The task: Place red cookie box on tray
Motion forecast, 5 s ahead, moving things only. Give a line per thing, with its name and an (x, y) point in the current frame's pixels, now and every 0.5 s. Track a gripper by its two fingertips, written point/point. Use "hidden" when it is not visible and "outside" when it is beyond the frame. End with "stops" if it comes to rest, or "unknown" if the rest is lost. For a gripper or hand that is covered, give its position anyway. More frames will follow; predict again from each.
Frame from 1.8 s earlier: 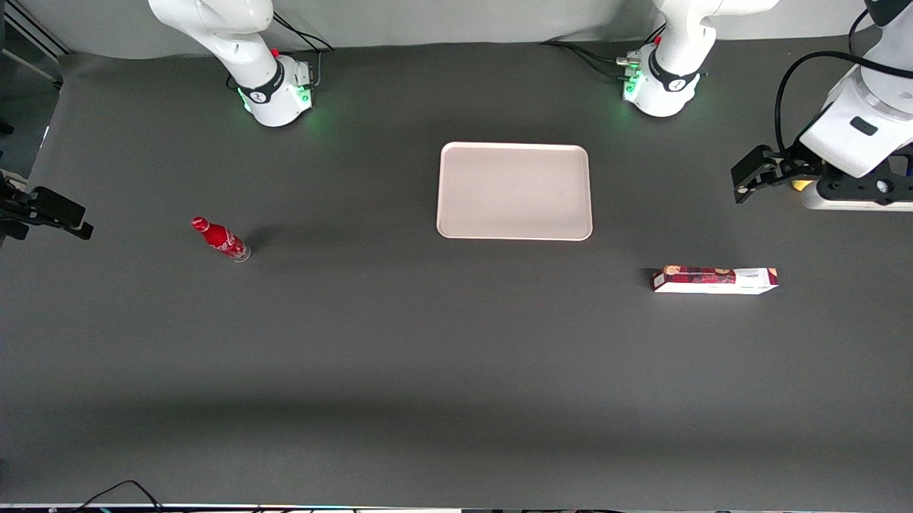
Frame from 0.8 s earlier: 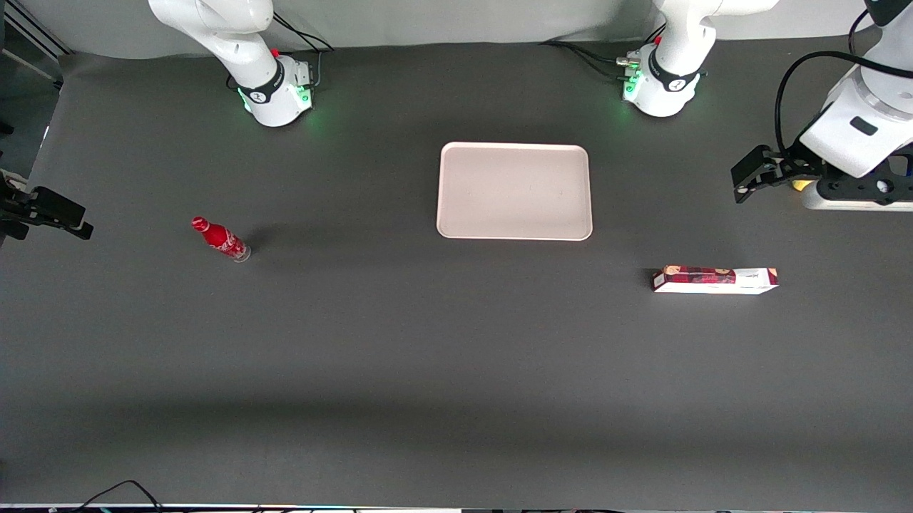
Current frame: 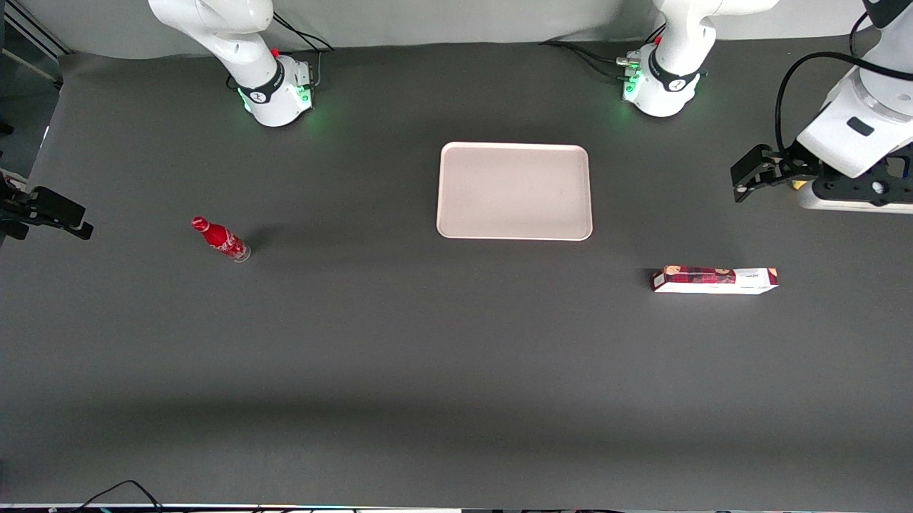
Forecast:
red cookie box: (716, 279) (716, 279) (716, 279) (716, 279) (716, 279) (716, 279) (716, 279) (716, 279) (717, 280) (737, 277) (786, 263)
gripper: (738, 196)/(802, 200) (765, 188)/(822, 220) (765, 217)/(795, 263) (750, 234)/(762, 278) (736, 233)/(741, 273) (724, 241)/(729, 279) (718, 251)/(723, 287) (714, 254)/(718, 290) (713, 271)/(714, 282) (724, 287)/(725, 289) (784, 259)/(784, 263)

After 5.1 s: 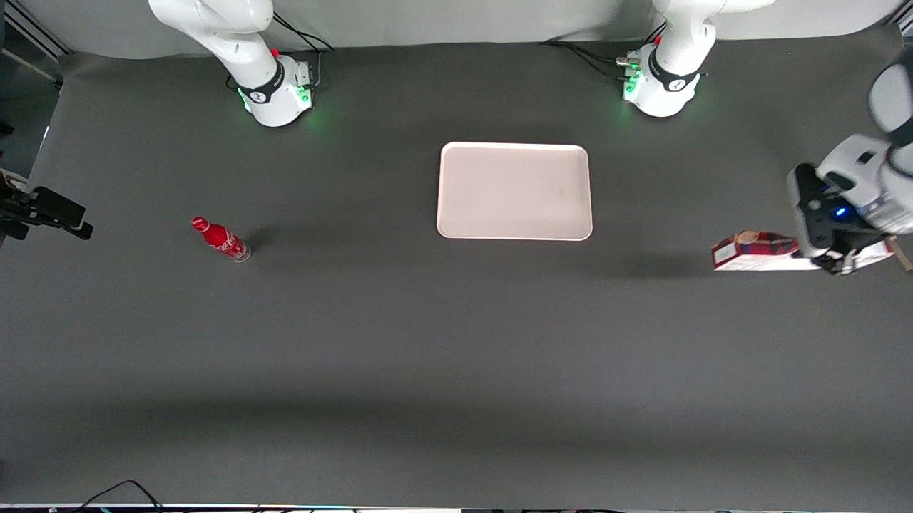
red cookie box: (802, 252) (822, 227) (754, 218) (673, 208) (600, 197) (582, 194) (572, 191) stops
gripper: (799, 249)/(800, 252) (832, 229)/(833, 232) (757, 216)/(759, 219) (664, 198)/(667, 200) (576, 189)/(579, 190) (582, 188)/(584, 189) (573, 184)/(575, 185) (571, 183)/(574, 183) (560, 182)/(585, 183) (555, 181)/(591, 183) (581, 191)/(624, 190)

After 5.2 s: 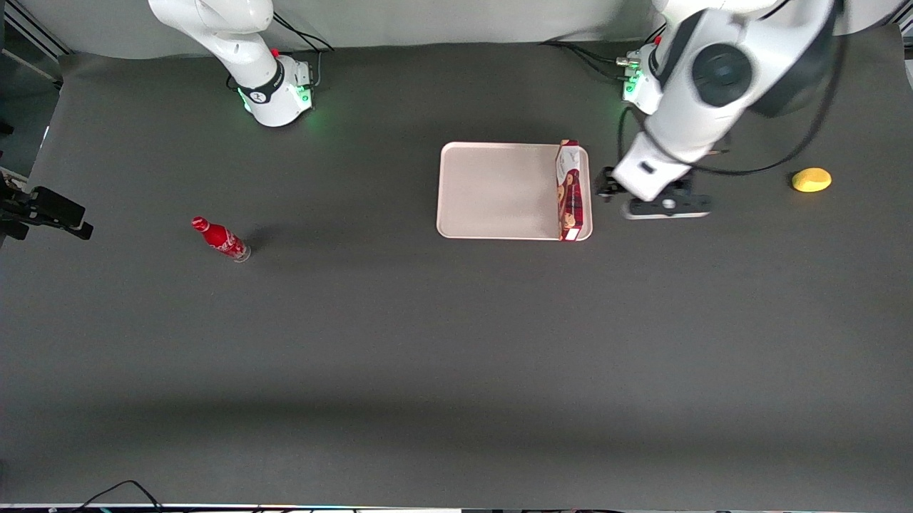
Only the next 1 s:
gripper: (611, 194)/(659, 193) (743, 231)/(809, 229) (763, 259)/(827, 257)

